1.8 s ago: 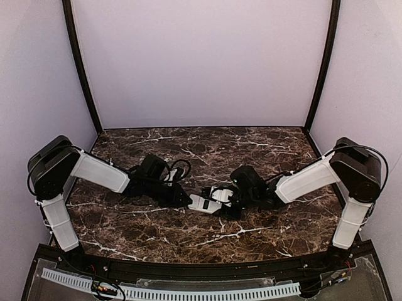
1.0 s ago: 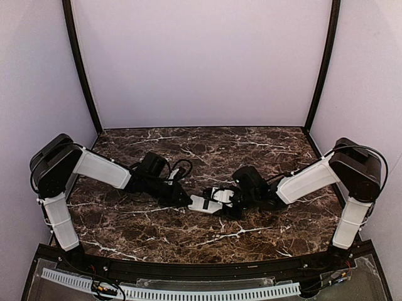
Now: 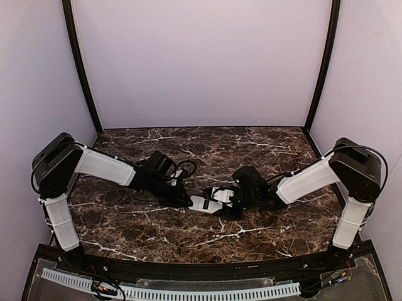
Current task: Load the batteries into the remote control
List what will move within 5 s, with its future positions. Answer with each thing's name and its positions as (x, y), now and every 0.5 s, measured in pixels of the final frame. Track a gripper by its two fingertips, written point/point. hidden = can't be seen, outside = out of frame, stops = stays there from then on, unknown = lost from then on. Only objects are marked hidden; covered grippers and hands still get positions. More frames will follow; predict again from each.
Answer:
left gripper: (193, 206)/(193, 203) (193, 205)/(193, 202) (194, 204)/(194, 201) (195, 204)/(195, 201) (196, 204)/(196, 201) (197, 204)/(197, 201) (198, 204)/(198, 201) (199, 204)/(199, 201) (200, 204)/(200, 201) (199, 202)/(199, 199) (186, 195)/(186, 192)

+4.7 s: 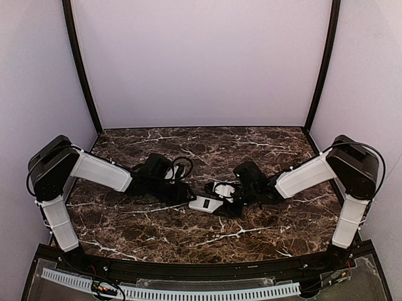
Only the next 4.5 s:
white and red remote control: (209, 204) (210, 207) (207, 203) (205, 199) (206, 200) (211, 201) (213, 196) (205, 190) (200, 189) (199, 189)
left gripper: (196, 199)/(196, 196) (177, 191)/(178, 188) (176, 198)/(176, 188) (187, 210)/(187, 194) (196, 212)/(197, 198) (205, 208)/(205, 197) (205, 203)/(207, 197) (199, 196)/(200, 192) (195, 193)/(197, 189) (192, 186)/(195, 181)
right gripper: (212, 213)/(218, 201) (213, 216)/(218, 203) (212, 212)/(216, 198) (212, 207)/(215, 193) (214, 208)/(217, 195) (229, 176)/(236, 157) (241, 162)/(254, 142) (242, 164)/(257, 145) (240, 172)/(255, 154) (239, 174)/(252, 157)

